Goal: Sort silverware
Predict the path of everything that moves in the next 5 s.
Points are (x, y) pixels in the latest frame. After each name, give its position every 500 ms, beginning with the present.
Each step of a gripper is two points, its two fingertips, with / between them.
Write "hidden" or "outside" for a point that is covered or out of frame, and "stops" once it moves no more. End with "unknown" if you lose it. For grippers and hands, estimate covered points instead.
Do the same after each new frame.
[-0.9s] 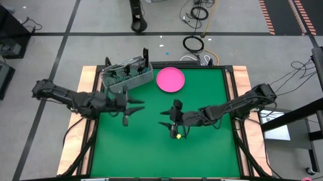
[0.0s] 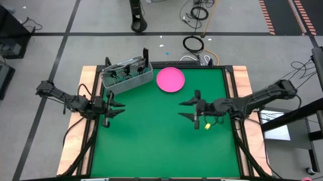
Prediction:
robot's left gripper: (126, 106)/(126, 110) (129, 99)/(129, 103) (125, 96)/(125, 99) (121, 96)/(121, 100) (124, 99)/(124, 102) (125, 100)/(125, 104) stops
robot's right gripper: (178, 113)/(178, 105) (185, 104)/(185, 98) (190, 101)/(191, 95) (199, 102)/(198, 96) (197, 105)/(197, 99) (198, 104)/(198, 99) stops

